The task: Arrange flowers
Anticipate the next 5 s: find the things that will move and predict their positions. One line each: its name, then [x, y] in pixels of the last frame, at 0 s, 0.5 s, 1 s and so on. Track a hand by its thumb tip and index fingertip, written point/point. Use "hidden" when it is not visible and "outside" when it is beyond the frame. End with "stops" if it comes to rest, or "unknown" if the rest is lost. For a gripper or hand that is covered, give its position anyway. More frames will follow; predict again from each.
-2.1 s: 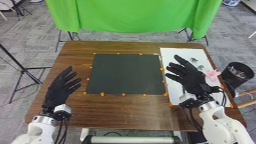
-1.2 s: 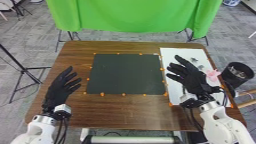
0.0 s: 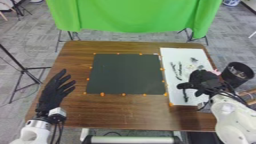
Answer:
single-stem green leafy sprig: [185, 93] [185, 93] [185, 93] [185, 93] [184, 93] [182, 93] [182, 93] [183, 85] hidden hidden hidden
left hand: [65, 70]/[70, 76] [65, 70]/[70, 76] [65, 70]/[70, 76] [65, 70]/[70, 76] [65, 70]/[70, 76] [65, 70]/[70, 76] [65, 70]/[70, 76] [64, 70]/[70, 76] [60, 69]/[65, 76] [57, 69]/[62, 75] [59, 67]/[64, 74]
right hand: [178, 86]/[190, 81] [178, 90]/[191, 86] [177, 96]/[189, 92] [179, 97]/[187, 93] [181, 97]/[185, 94] [180, 96]/[183, 93] [179, 95]/[182, 93] [179, 87]/[182, 85] [154, 77]/[157, 75] [129, 70]/[133, 69] [110, 78]/[114, 76]

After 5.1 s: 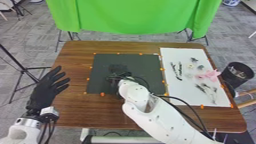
left hand: [60, 67]/[65, 74] [69, 64]/[73, 70] [75, 61]/[78, 68] [76, 60]/[79, 67] [71, 62]/[75, 69] [65, 66]/[69, 73] [59, 70]/[64, 76] [58, 72]/[63, 78] stops
right hand: [106, 79]/[110, 77] [101, 83]/[105, 81] [100, 83]/[104, 82] [100, 83]/[104, 82] [100, 83]/[104, 80] [107, 76]/[113, 71] [124, 68]/[134, 61] [161, 71]/[174, 63] [192, 79]/[204, 72] [204, 88]/[215, 82] [205, 90]/[215, 85]

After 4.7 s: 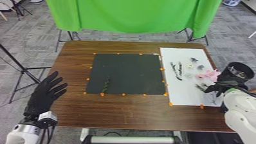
branched light green sprig: [207, 91] [207, 90] [207, 89] [203, 85] [179, 73] [146, 74] [134, 77] [125, 82] stops
left hand: [57, 72]/[62, 79] [57, 73]/[62, 79] [57, 73]/[61, 80] [56, 74]/[61, 80] [57, 74]/[62, 80] [59, 73]/[63, 80] [61, 73]/[65, 79] [63, 73]/[67, 79] [64, 72]/[68, 79] [63, 73]/[68, 80] [62, 74]/[66, 80]
right hand: [205, 91]/[216, 85] [206, 89]/[214, 84] [207, 87]/[213, 84] [204, 83]/[207, 81] [179, 73]/[183, 70] [145, 75]/[149, 72] [133, 79]/[137, 76] [122, 83]/[125, 81] [120, 83]/[124, 81] [118, 75]/[127, 71] [140, 61]/[154, 57]

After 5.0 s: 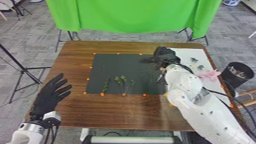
forked dark green sprig: hidden [177, 71] [177, 71] [177, 71] [177, 71] [177, 71] [177, 71] [176, 71] [175, 70] [173, 69] [162, 73]
right hand: [140, 61]/[154, 57] [164, 71]/[175, 66] [168, 73]/[177, 67] [172, 68]/[182, 64] [174, 72]/[182, 67] [173, 72]/[178, 70] [174, 72]/[177, 70] [173, 71]/[176, 71] [171, 71]/[174, 72] [169, 69]/[171, 71] [159, 72]/[161, 74]

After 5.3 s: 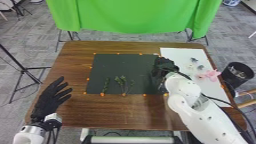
forked dark green sprig: [156, 75] [146, 81] [145, 83] stops
right hand: [152, 74]/[154, 75] [144, 80]/[146, 82] [141, 83]/[144, 84] [141, 84]/[143, 85] [140, 85]/[144, 84] [140, 84]/[146, 80] [149, 78]/[155, 72] [157, 71]/[163, 64] [174, 74]/[178, 64] [185, 79]/[188, 71] [186, 83]/[188, 74]

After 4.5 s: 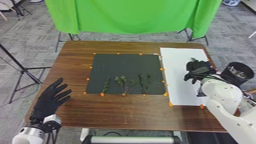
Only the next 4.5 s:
small pale green-white flower: hidden hidden hidden hidden hidden hidden [108, 71] [96, 77] hidden hidden
left hand: [62, 79]/[66, 85] [62, 79]/[66, 85] [62, 78]/[67, 85] [62, 78]/[67, 84] [61, 77]/[65, 83] [60, 75]/[63, 81] [60, 72]/[63, 79] [61, 71]/[64, 78] [62, 68]/[66, 75] [65, 67]/[68, 74]
right hand: [185, 79]/[188, 71] [186, 83]/[188, 74] [186, 82]/[187, 76] [183, 78]/[184, 75] [164, 70]/[166, 67] [137, 68]/[137, 65] [108, 72]/[106, 69] [96, 79]/[94, 75] [94, 80]/[92, 76] [93, 81]/[90, 76]

